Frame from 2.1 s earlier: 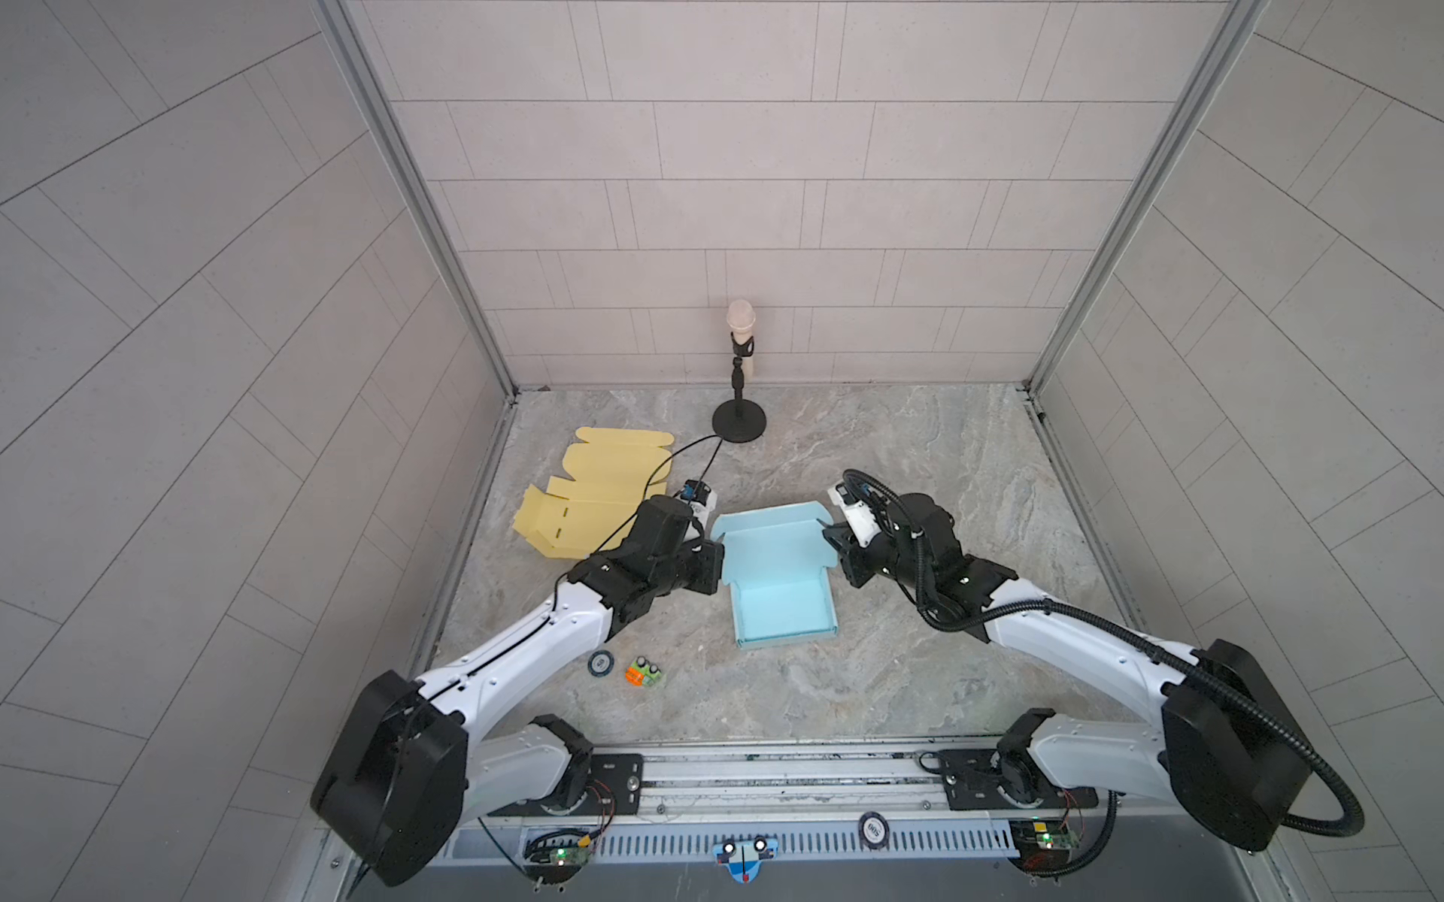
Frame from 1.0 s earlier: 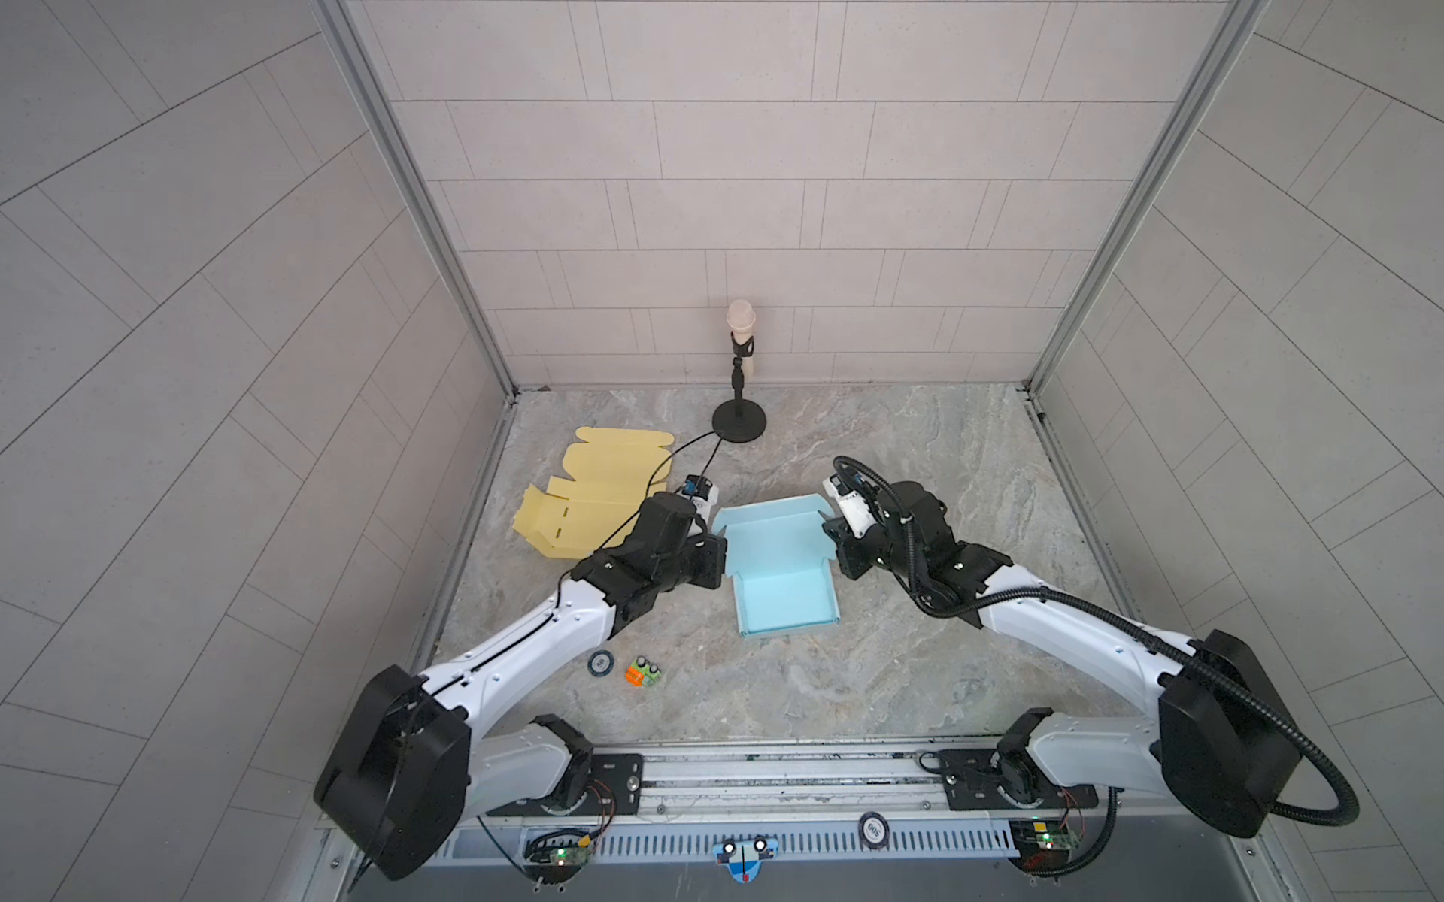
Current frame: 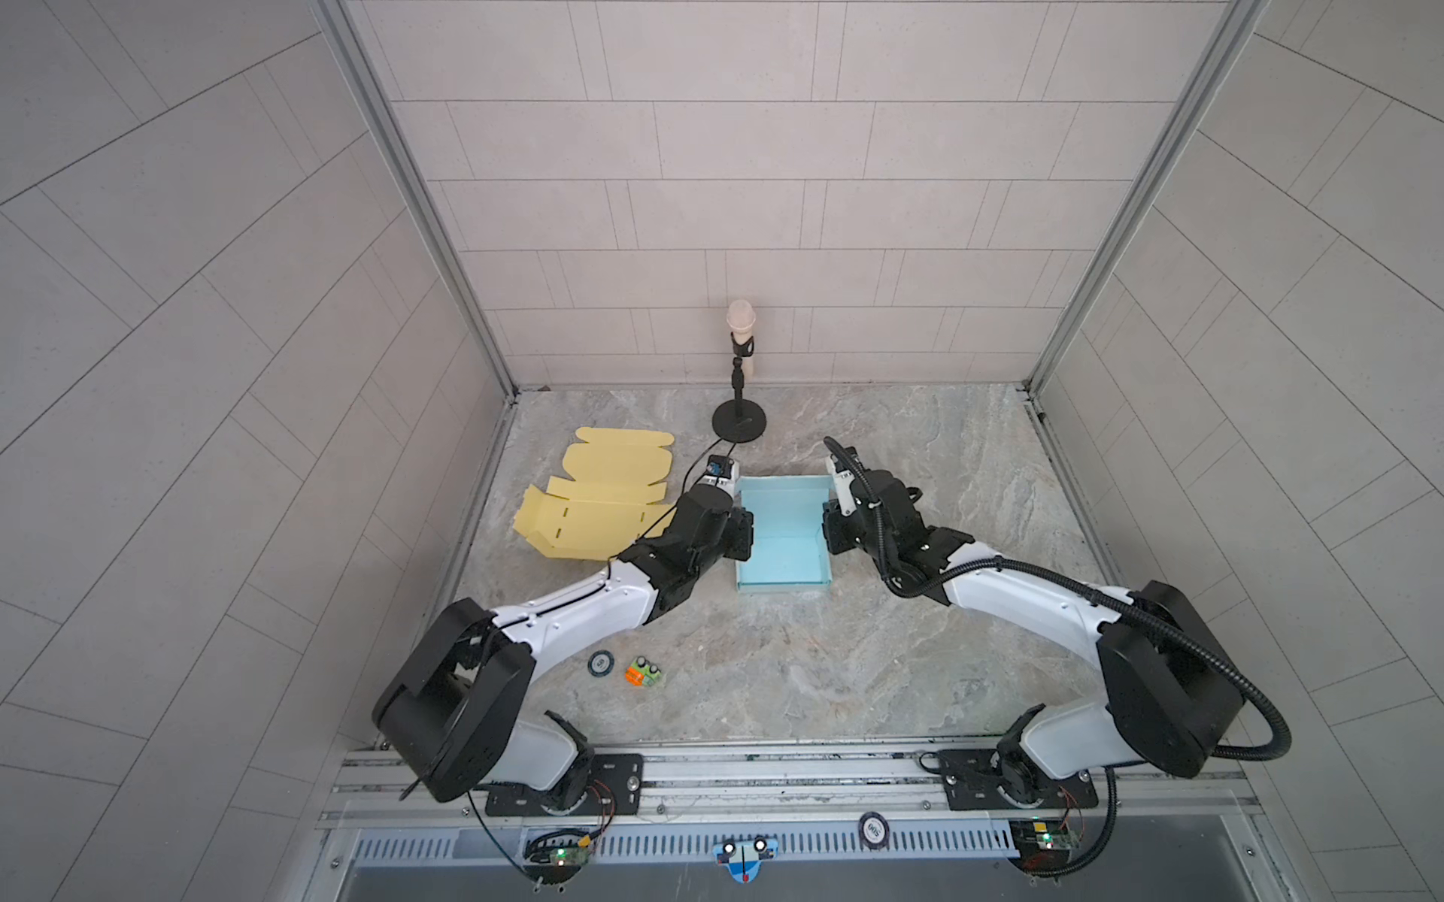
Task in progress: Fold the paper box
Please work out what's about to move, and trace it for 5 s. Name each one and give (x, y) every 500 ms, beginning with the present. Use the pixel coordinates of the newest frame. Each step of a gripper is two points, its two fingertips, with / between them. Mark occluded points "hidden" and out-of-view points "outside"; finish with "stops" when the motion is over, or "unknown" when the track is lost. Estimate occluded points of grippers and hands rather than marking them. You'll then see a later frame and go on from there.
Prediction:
light blue paper box: (783, 534) (786, 533) (790, 536) (793, 543) (798, 552) stops
left gripper: (751, 519)/(747, 555) (755, 524)/(750, 560) (759, 539)/(754, 572) (762, 551)/(755, 582) (767, 563)/(759, 594) (769, 569)/(760, 601) (769, 577)/(758, 609) (767, 592)/(753, 628) (765, 596)/(750, 633) (765, 555)/(754, 586) (767, 534)/(758, 560)
right gripper: (824, 510)/(830, 546) (822, 512)/(829, 548) (826, 523)/(833, 559) (827, 532)/(834, 568) (833, 546)/(843, 583) (840, 549)/(856, 590) (839, 539)/(854, 582) (828, 544)/(839, 583) stops

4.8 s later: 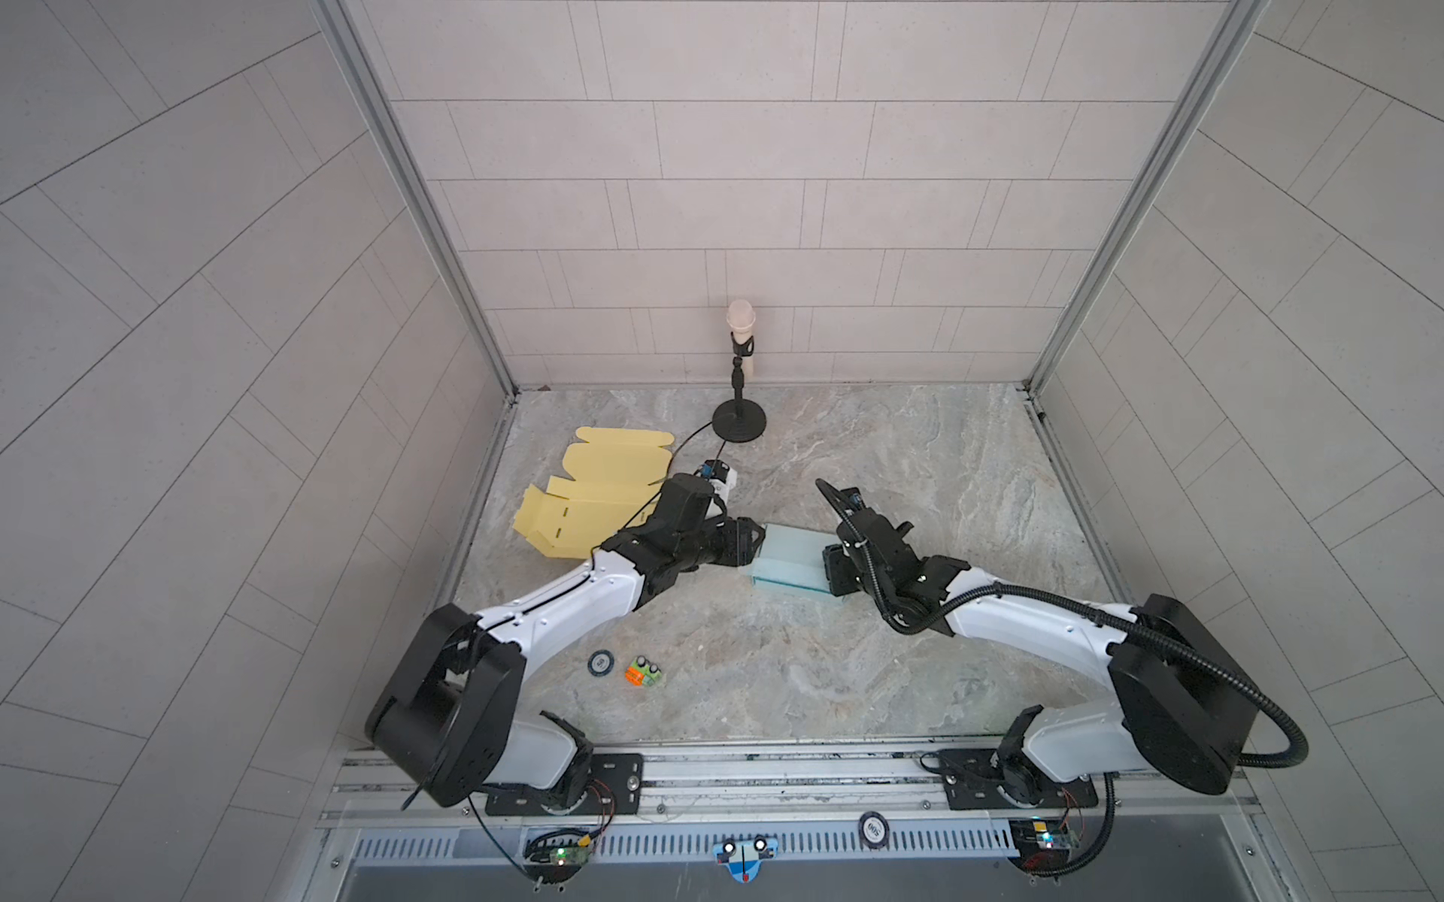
left gripper: (765, 530)/(756, 557) (771, 540)/(762, 565) (773, 548)/(764, 572) (771, 551)/(762, 576) (769, 552)/(760, 577) (769, 554)/(760, 579) (771, 555)/(762, 580) (770, 557)/(761, 581) (768, 562)/(759, 589) (763, 567)/(755, 594) (764, 579)/(752, 608)

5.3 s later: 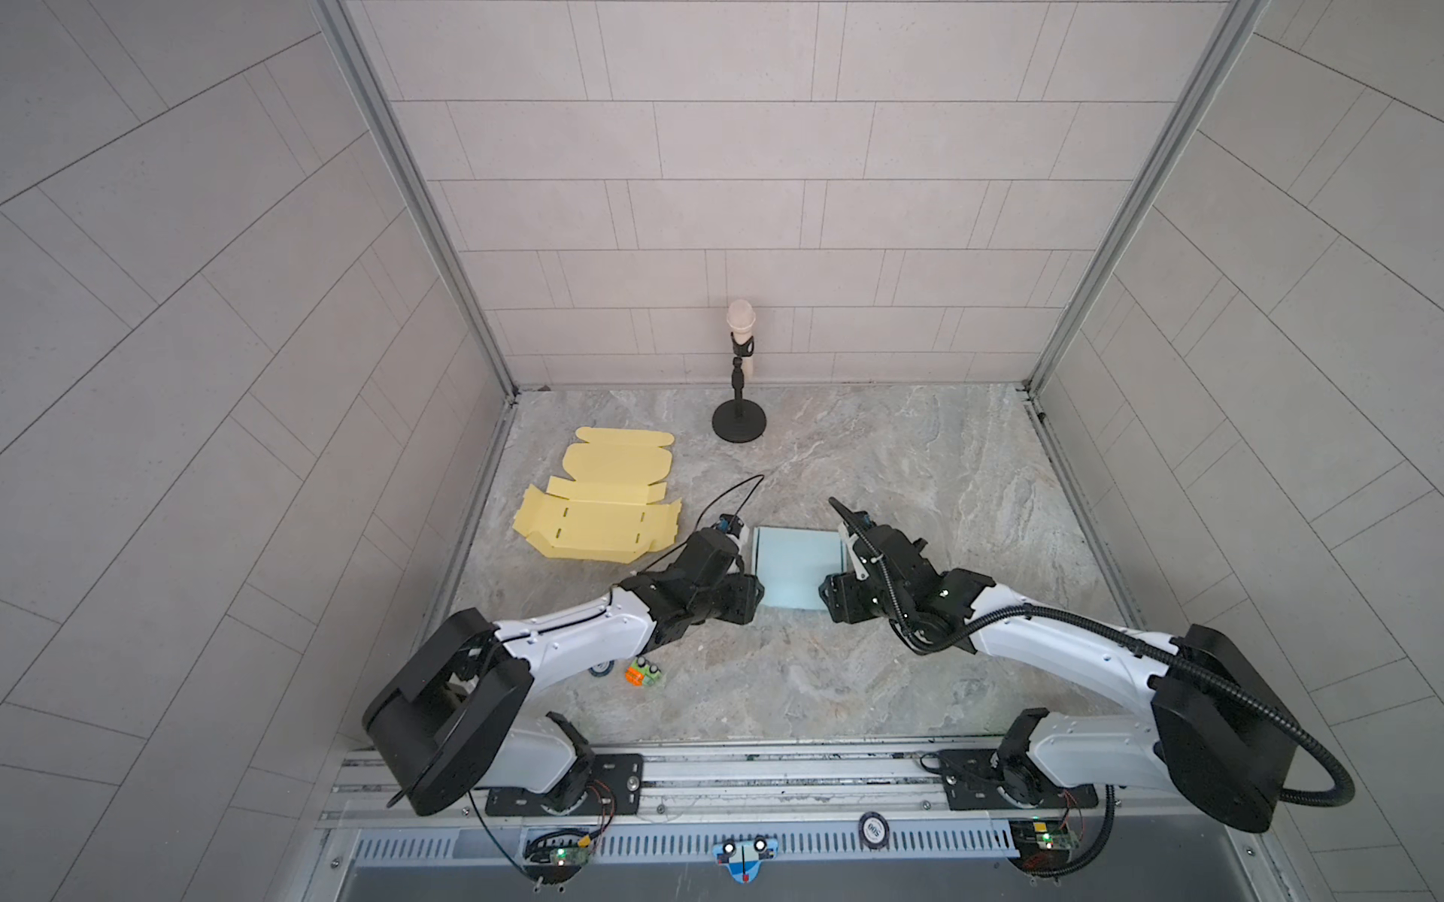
right gripper: (819, 586)/(833, 618) (815, 595)/(826, 627) (811, 597)/(823, 628) (808, 598)/(821, 629) (809, 598)/(821, 629) (809, 598)/(821, 629) (808, 598)/(821, 629) (811, 599)/(823, 631) (809, 589)/(821, 621) (802, 563)/(813, 596) (796, 539)/(806, 573)

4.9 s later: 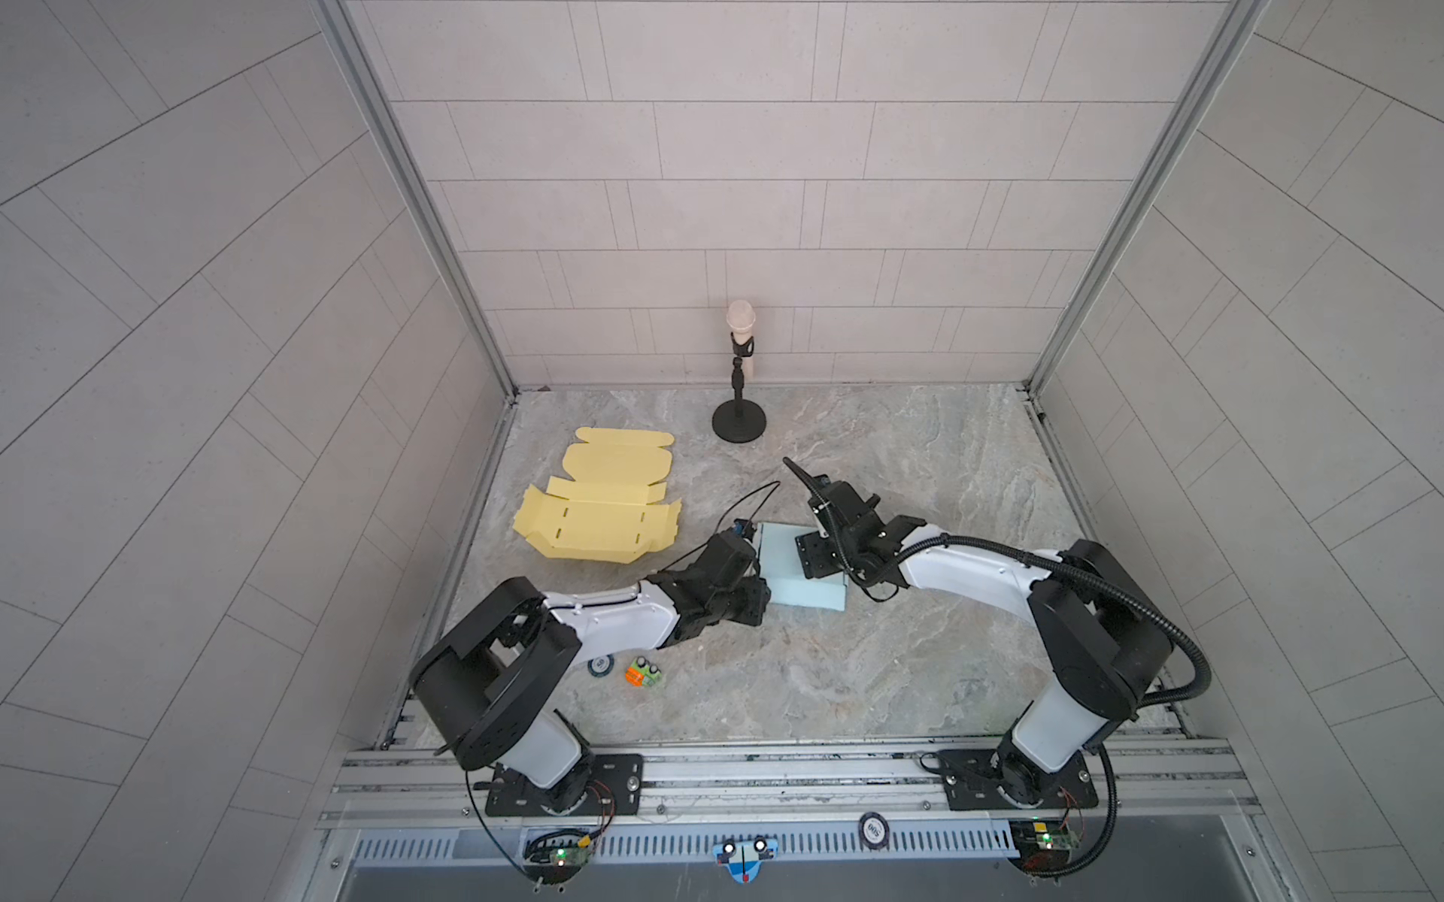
left gripper: (769, 589)/(760, 620) (768, 580)/(759, 611) (765, 573)/(758, 605) (758, 569)/(750, 603) (748, 566)/(740, 598) (750, 567)/(745, 599) (753, 563)/(747, 595) (754, 560)/(748, 591) (756, 557)/(749, 589) (740, 566)/(736, 600) (778, 604)/(767, 638)
right gripper: (797, 541)/(808, 575) (793, 534)/(803, 567) (792, 532)/(803, 566) (792, 531)/(804, 565) (786, 518)/(798, 552) (775, 499)/(786, 533) (769, 502)/(780, 533) (763, 504)/(775, 534) (760, 503)/(774, 532) (767, 519)/(781, 548) (797, 528)/(808, 557)

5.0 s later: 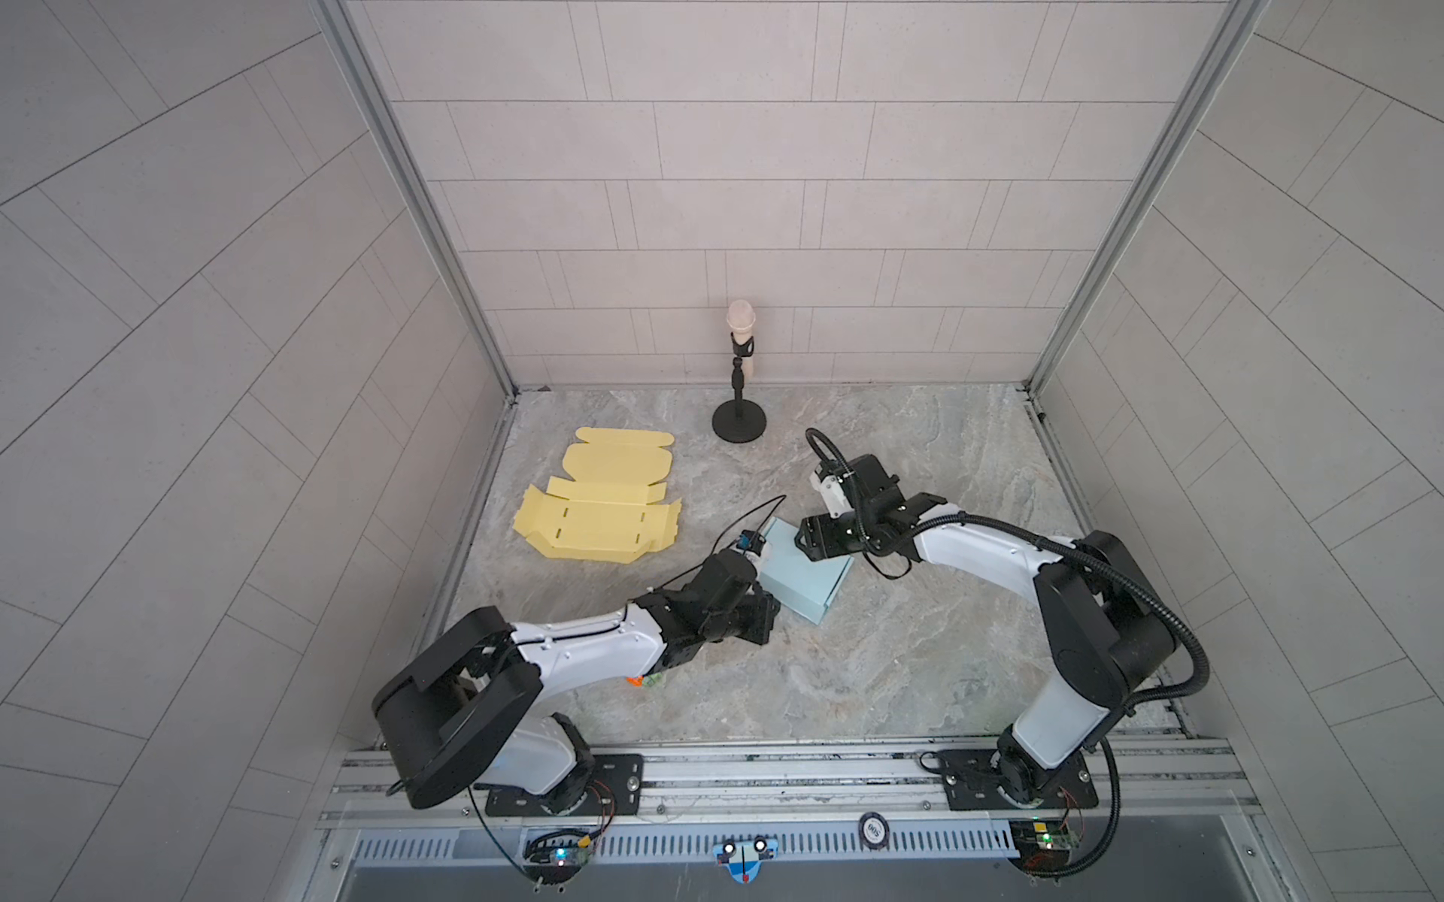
left gripper: (778, 604)/(767, 638) (803, 614)/(792, 648) (811, 612)/(802, 646) (815, 614)/(806, 646) (819, 617)/(809, 646) (819, 618)/(808, 645) (801, 610)/(790, 638) (767, 588)/(758, 617) (737, 564)/(735, 591) (729, 550)/(731, 577) (726, 547)/(731, 576)
right gripper: (797, 528)/(808, 557) (800, 531)/(811, 561) (799, 536)/(812, 567) (800, 539)/(814, 571) (800, 541)/(814, 573) (799, 542)/(812, 574) (793, 541)/(807, 571) (783, 536)/(796, 565) (777, 533)/(789, 564) (769, 529)/(782, 557) (762, 529)/(776, 556)

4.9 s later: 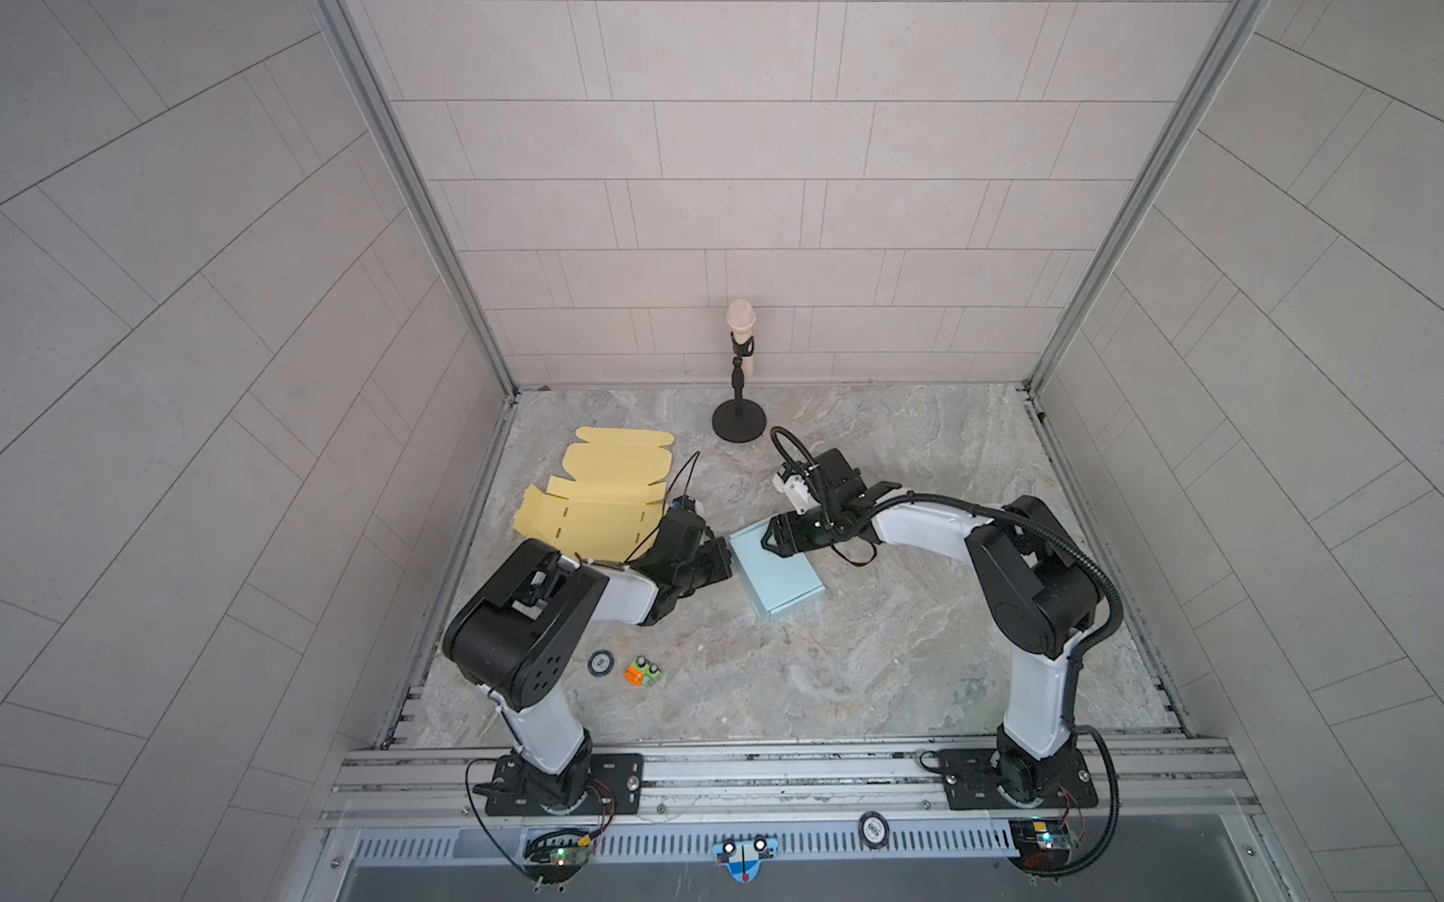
left gripper: (726, 546)/(731, 575) (726, 550)/(729, 580) (742, 602)/(736, 631) (748, 616)/(741, 645) (751, 616)/(744, 645) (754, 617)/(746, 646) (754, 607)/(744, 636) (745, 549)/(738, 577) (763, 535)/(756, 560) (766, 540)/(758, 563) (769, 552)/(760, 577)
right gripper: (763, 528)/(776, 555) (760, 534)/(774, 561) (774, 564)/(790, 589) (773, 579)/(789, 605) (772, 583)/(788, 612) (773, 584)/(789, 612) (785, 587)/(801, 615) (789, 616)/(807, 647) (778, 641)/(796, 670) (773, 631)/(793, 658) (790, 611)/(805, 638)

